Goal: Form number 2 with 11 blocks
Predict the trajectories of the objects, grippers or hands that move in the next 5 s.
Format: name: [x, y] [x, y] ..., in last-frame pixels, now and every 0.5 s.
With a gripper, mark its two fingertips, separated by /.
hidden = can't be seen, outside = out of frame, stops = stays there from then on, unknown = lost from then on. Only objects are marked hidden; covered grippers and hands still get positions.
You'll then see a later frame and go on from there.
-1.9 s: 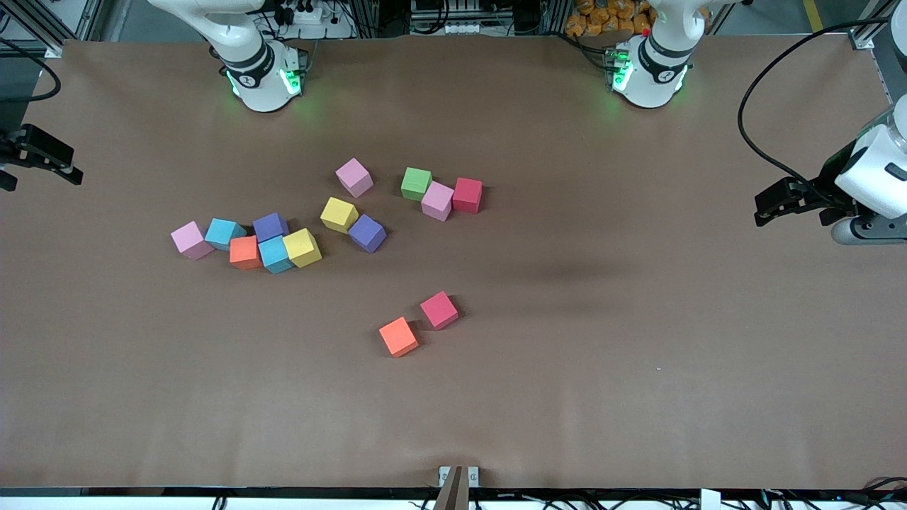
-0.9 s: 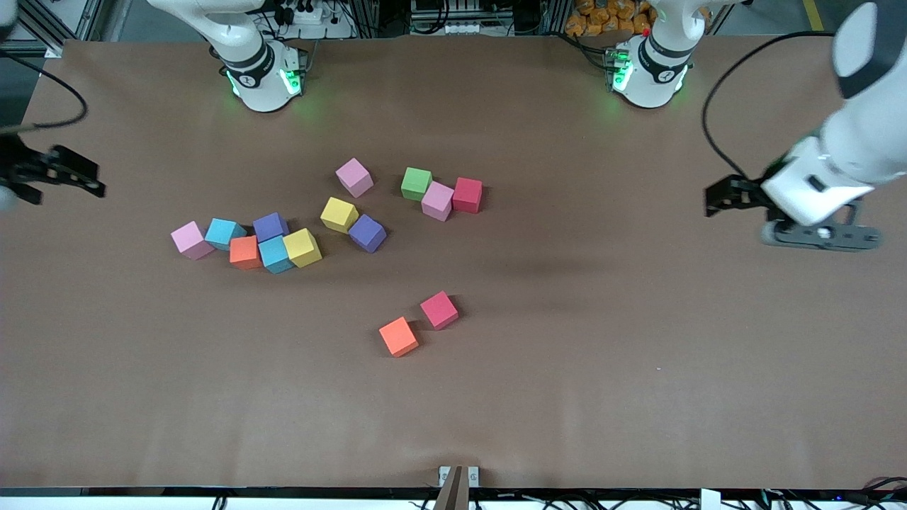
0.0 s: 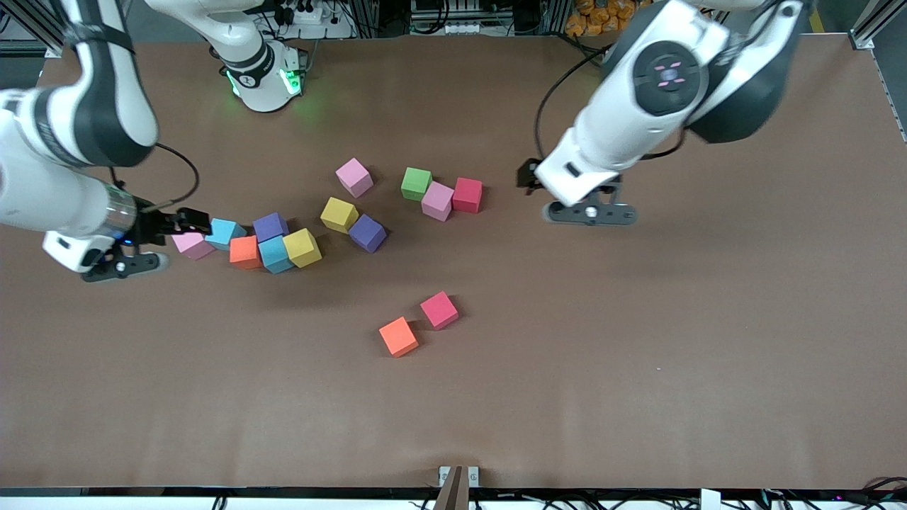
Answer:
robot's left gripper: [531, 191]/[580, 194] [462, 203]/[508, 202] [423, 199]/[465, 205] [424, 203]/[465, 218] [461, 221]/[506, 235] [522, 255]/[570, 262] [581, 287]/[630, 286] [544, 265]/[594, 271] [545, 262]/[596, 268] [546, 258]/[596, 264] [544, 255]/[594, 261]
robot's right gripper: [165, 240]/[209, 230] [193, 240]/[232, 232] [243, 232]/[283, 227] [272, 211]/[311, 213] [292, 194]/[327, 202] [330, 170]/[362, 185] [330, 166]/[359, 185] [335, 165]/[362, 184] [354, 168]/[372, 178] [360, 163]/[380, 167] [353, 148]/[373, 150]

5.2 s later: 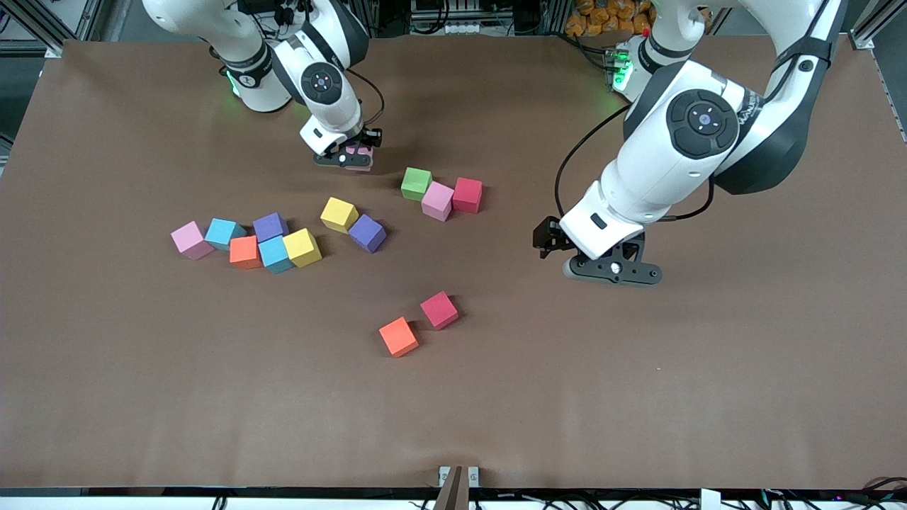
robot's left gripper: [543, 255]/[594, 261] [531, 252]/[580, 259] [536, 254]/[585, 261] [537, 251]/[587, 258] [538, 243]/[587, 250] [538, 237]/[588, 244] [541, 233]/[592, 240] [555, 242]/[605, 247] stops
robot's right gripper: [349, 146]/[369, 147] [349, 147]/[369, 148] [355, 147]/[374, 148] [348, 146]/[378, 148] [349, 146]/[383, 147] [355, 151]/[389, 152] [327, 189]/[363, 185] [275, 232]/[313, 224] [250, 260]/[287, 246] [232, 267]/[266, 247] [220, 265]/[249, 240]

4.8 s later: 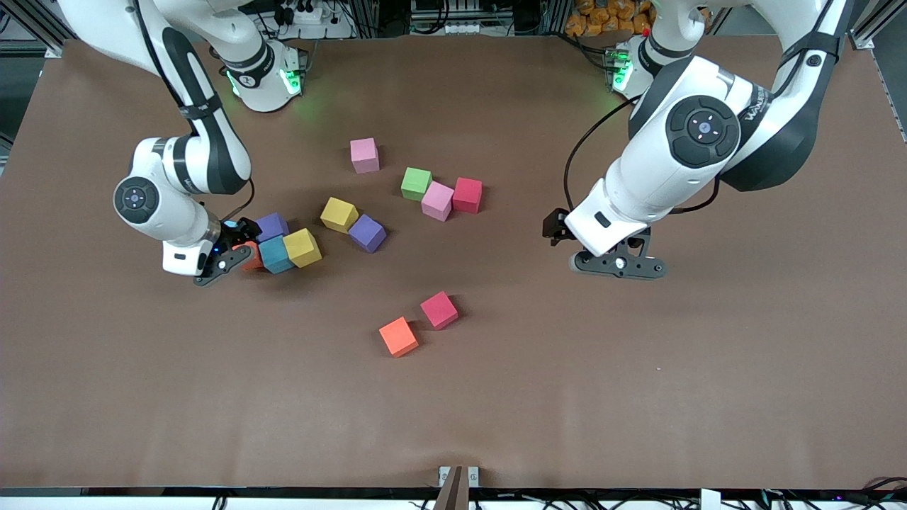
orange block: [245, 252] [245, 252] [245, 252] [246, 253] [247, 254] [249, 255] [251, 256] [253, 256] [266, 252] [296, 237] [343, 209]
light blue block: [276, 254] [276, 254] [276, 254] [276, 254] [276, 254] [276, 254] [277, 254] [280, 255] [292, 255] [304, 253] [302, 250]
yellow block: [302, 248] [302, 248] [302, 248] [302, 248] [302, 248] [302, 248] [302, 248] [304, 248] [317, 249] [334, 249] [337, 248]
robot's right gripper: [223, 264]/[255, 242] [212, 268]/[235, 237] [227, 276]/[241, 241] [236, 273]/[242, 238] [236, 270]/[241, 236] [238, 268]/[243, 234] [246, 268]/[250, 235] [252, 263]/[254, 243] [257, 261]/[260, 240] [287, 249]/[291, 228] [331, 222]/[335, 201]

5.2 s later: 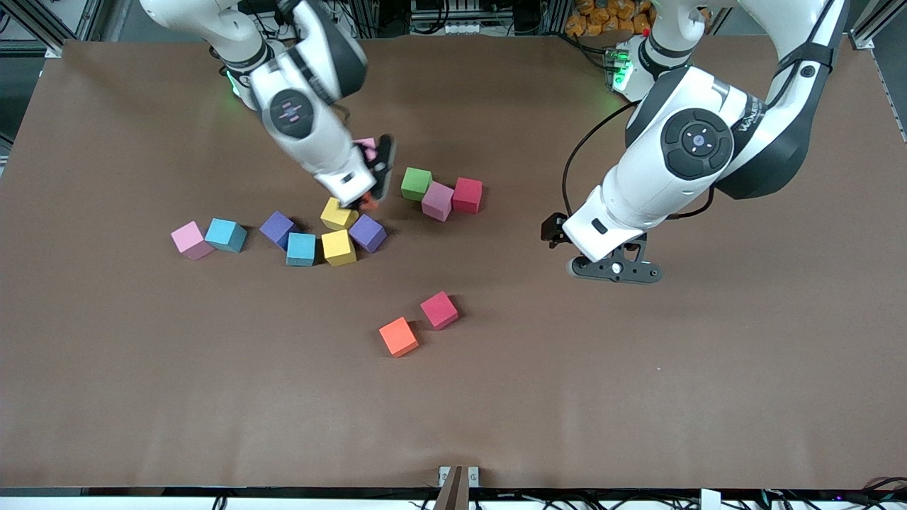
orange block: [366, 195] [399, 156] [405, 142] [402, 140] [397, 149] [390, 158] [386, 164] stops
robot's right gripper: [363, 201]/[367, 179] [402, 162]/[405, 142] [409, 145]/[412, 126] [405, 145]/[408, 127] [399, 154]/[402, 137] [392, 162]/[396, 145] [386, 171]/[389, 154] stops

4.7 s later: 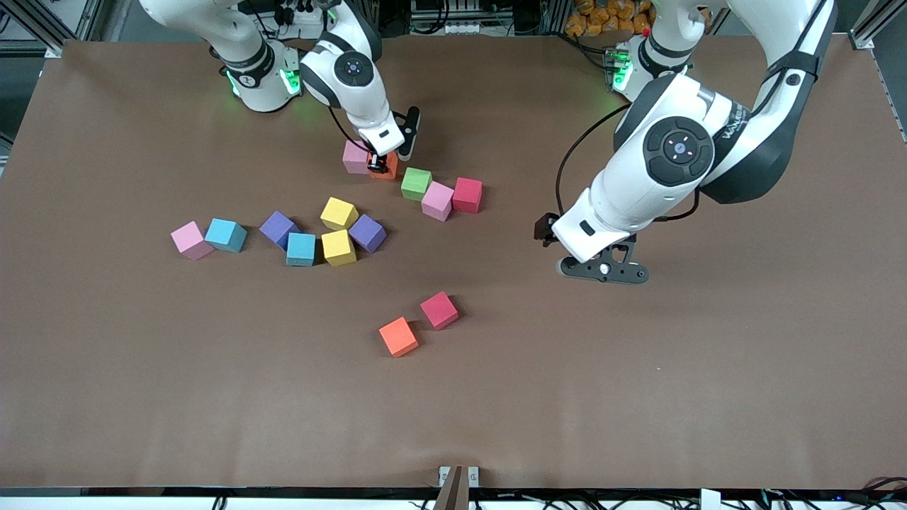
robot's left gripper: [546, 243]/[595, 248] [546, 242]/[594, 248] [545, 242]/[593, 248] [545, 242]/[593, 248] [545, 242]/[593, 248] [547, 245]/[596, 250] [552, 246]/[602, 250] [524, 246]/[572, 239] [485, 231]/[523, 206] [459, 238]/[473, 199] [437, 242]/[437, 203]
robot's right gripper: [384, 171]/[388, 154] [385, 168]/[389, 151] [383, 170]/[389, 148] [382, 172]/[389, 142] [380, 170]/[389, 140] [379, 169]/[389, 138] [352, 195]/[371, 163] [277, 238]/[309, 212] [272, 251]/[310, 241] [272, 260]/[310, 254] [277, 256]/[315, 258]

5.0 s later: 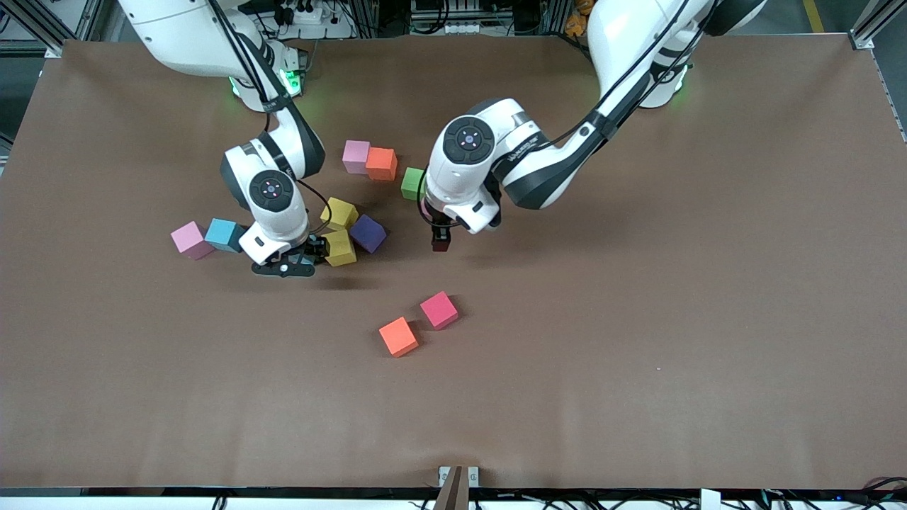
robot's left gripper: [436, 242]/[435, 203] [412, 220]/[417, 184] [411, 199]/[419, 165] [414, 199]/[419, 166] [413, 190]/[418, 157] [414, 189]/[420, 157] [416, 186]/[420, 165] [412, 181]/[416, 160] [410, 179]/[413, 158] [405, 177]/[408, 156] [403, 180]/[405, 159]
robot's right gripper: [278, 256]/[316, 258] [277, 258]/[315, 261] [262, 266]/[300, 272] [254, 274]/[292, 281] [262, 274]/[300, 278] [260, 264]/[298, 255] [263, 254]/[297, 234] [280, 251]/[307, 224] [281, 261]/[304, 231] [285, 262]/[308, 233] [290, 266]/[312, 238]

